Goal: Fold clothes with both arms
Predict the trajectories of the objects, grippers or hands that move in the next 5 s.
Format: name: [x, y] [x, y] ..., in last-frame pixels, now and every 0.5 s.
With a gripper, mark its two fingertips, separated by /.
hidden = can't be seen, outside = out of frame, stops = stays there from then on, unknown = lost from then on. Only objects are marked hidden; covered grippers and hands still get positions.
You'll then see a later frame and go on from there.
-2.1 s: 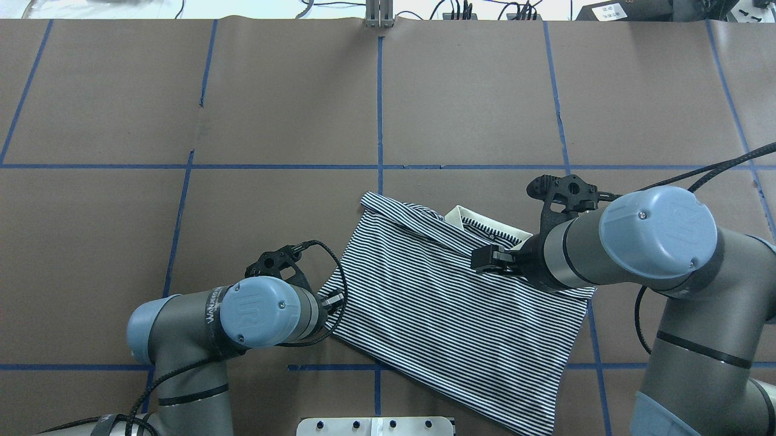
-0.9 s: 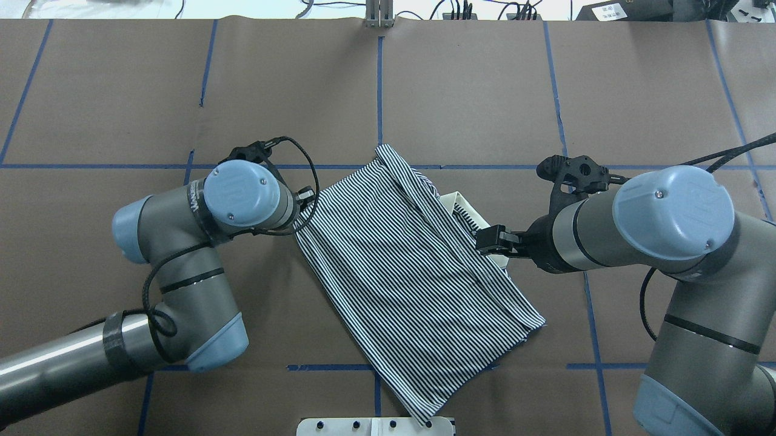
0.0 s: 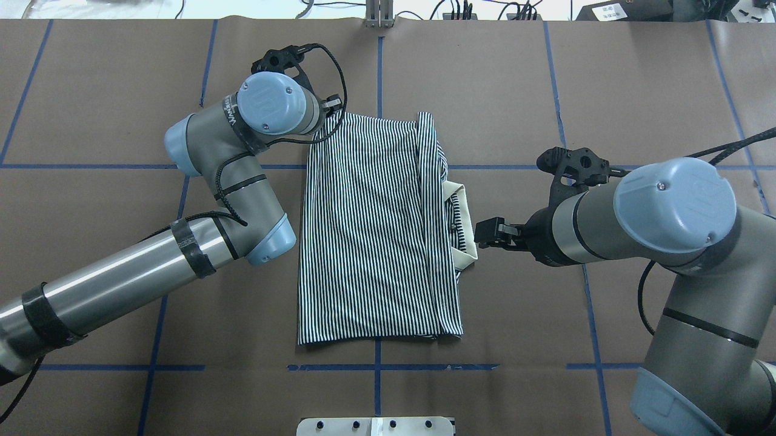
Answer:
striped shirt with white collar: [381, 229] [369, 212] [364, 205] stops
robot's left gripper: [318, 119]/[319, 118] [327, 99]/[328, 98] [315, 97]/[316, 97] [310, 81]/[329, 74] [267, 81]/[311, 66] [223, 104]/[273, 91] [218, 113]/[269, 101] [223, 119]/[273, 107] [224, 120]/[275, 108] [227, 123]/[278, 111] [230, 126]/[280, 115]
robot's right gripper: [483, 242]/[534, 254] [480, 242]/[532, 254] [480, 242]/[532, 254] [479, 242]/[530, 253] [456, 237]/[506, 246] [420, 235]/[468, 237] [395, 260]/[441, 257] [401, 278]/[446, 273] [409, 279]/[453, 272] [417, 276]/[461, 269] [426, 271]/[470, 263]

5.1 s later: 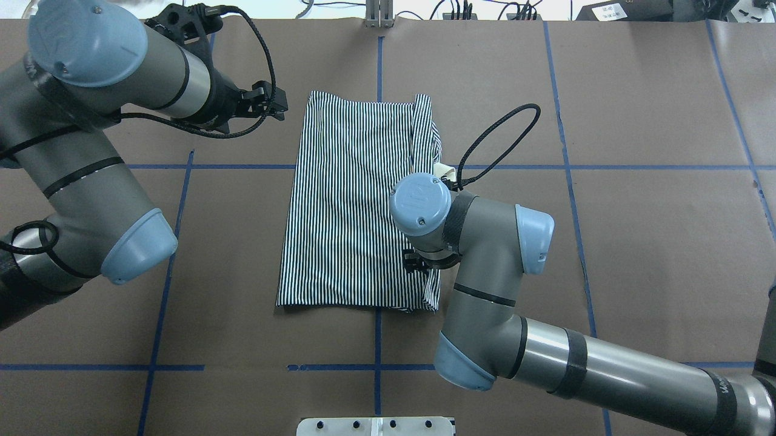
robot's left gripper: [230, 127]/[280, 115] [234, 132]/[285, 120] [235, 134]/[285, 123] [236, 135]/[286, 125] [237, 135]/[287, 124] [238, 136]/[288, 125] [247, 144]/[296, 132] stops
robot's right gripper: [429, 270]/[474, 262] [455, 272]/[500, 263] [448, 264]/[494, 255] [418, 243]/[462, 230] [419, 242]/[461, 228] [427, 238]/[468, 224] [466, 234]/[509, 218] [467, 210]/[511, 196] [411, 180]/[453, 166] [409, 175]/[449, 160] [422, 177]/[461, 162]

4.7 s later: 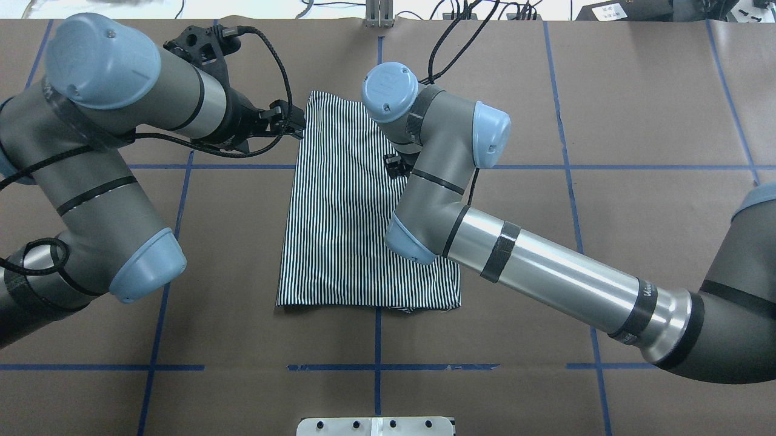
striped shirt with white collar: [367, 205] [367, 205] [367, 205] [367, 205] [367, 205] [367, 205] [367, 205] [367, 205] [386, 199] [401, 195] [401, 195]
robot's left gripper: [250, 146]/[299, 133] [250, 146]/[300, 134] [251, 146]/[301, 134] [246, 139]/[295, 127] [195, 124]/[247, 119] [181, 121]/[233, 118] [180, 121]/[232, 118] [181, 122]/[233, 119] [183, 123]/[235, 119] [184, 122]/[237, 119] [191, 129]/[242, 122]
robot's right gripper: [412, 176]/[452, 161] [430, 176]/[469, 160] [497, 147]/[537, 129] [465, 125]/[507, 107] [419, 147]/[459, 131] [418, 161]/[457, 145] [427, 165]/[465, 149] [425, 164]/[463, 149] [447, 158]/[485, 142] [497, 128]/[537, 110] [487, 120]/[528, 104]

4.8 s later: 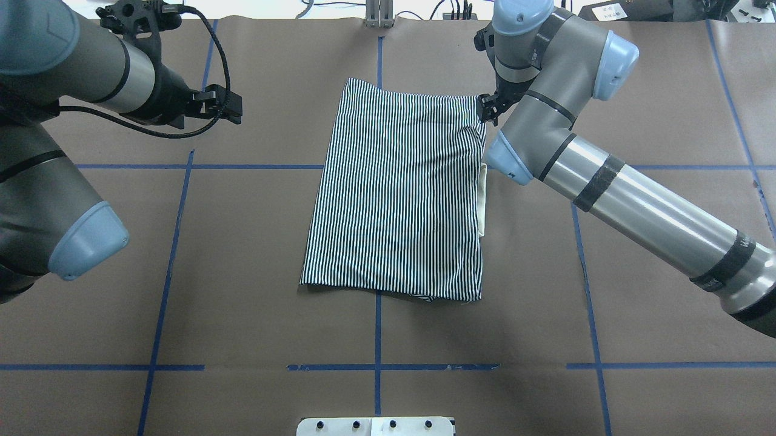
robot's left gripper: [186, 122]/[238, 118] [230, 188]/[278, 171] [284, 252]/[327, 233] [289, 268]/[331, 249] [292, 278]/[334, 261] [298, 278]/[329, 264] [309, 274]/[321, 268] [319, 270]/[320, 269] [312, 270]/[313, 270] stops
robot's right gripper: [495, 123]/[536, 105] [474, 124]/[518, 115] [473, 137]/[520, 138] [472, 138]/[519, 140] [470, 137]/[518, 140] [470, 136]/[518, 139] [471, 135]/[519, 138] [471, 134]/[518, 138] [436, 172]/[484, 190] [413, 238]/[450, 270] [417, 278]/[448, 314]

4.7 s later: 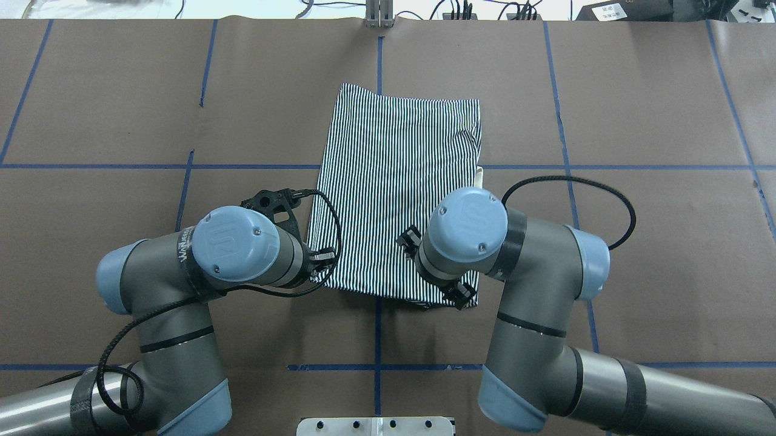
striped shirt with white collar: [399, 199] [399, 199] [399, 199] [399, 199] [399, 199] [398, 199] [398, 200] [398, 200] [386, 225] [372, 251] [366, 253]
robot's left gripper: [311, 271]/[312, 271] [313, 272]/[314, 272] [313, 272]/[314, 272] [313, 273]/[314, 272] [314, 273]/[315, 273] [314, 273]/[316, 272] [315, 273]/[316, 273] [316, 273]/[318, 272] [324, 312]/[325, 311] [325, 372]/[327, 372] [309, 352]/[311, 351]
robot's right gripper: [412, 258]/[446, 294] [421, 280]/[452, 316] [425, 274]/[455, 310] [418, 268]/[447, 303] [419, 270]/[448, 304] [421, 273]/[445, 302] [425, 283]/[433, 292] [427, 286]/[429, 288] [426, 295]/[428, 297] [426, 328]/[428, 330] [421, 320]/[423, 322]

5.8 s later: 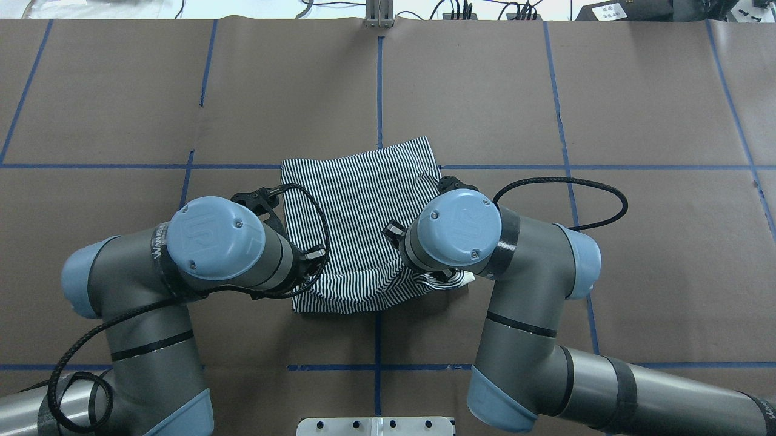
striped shirt with white collar: [369, 230] [367, 223] [365, 209] [364, 197] stops
robot's left gripper: [304, 279]/[305, 279] [304, 257]/[305, 257] [286, 173]/[288, 172] [240, 127]/[266, 111] [221, 120]/[260, 99] [185, 106]/[227, 88] [179, 106]/[221, 88] [179, 107]/[221, 89] [182, 105]/[224, 87] [177, 97]/[220, 80] [87, 64]/[135, 57]
robot's right gripper: [408, 256]/[410, 258] [398, 229]/[400, 231] [390, 160]/[393, 162] [403, 91]/[428, 107] [383, 85]/[424, 102] [367, 141]/[410, 142] [372, 161]/[412, 150] [391, 159]/[427, 141] [427, 118]/[463, 96] [461, 77]/[501, 56] [585, 49]/[630, 38]

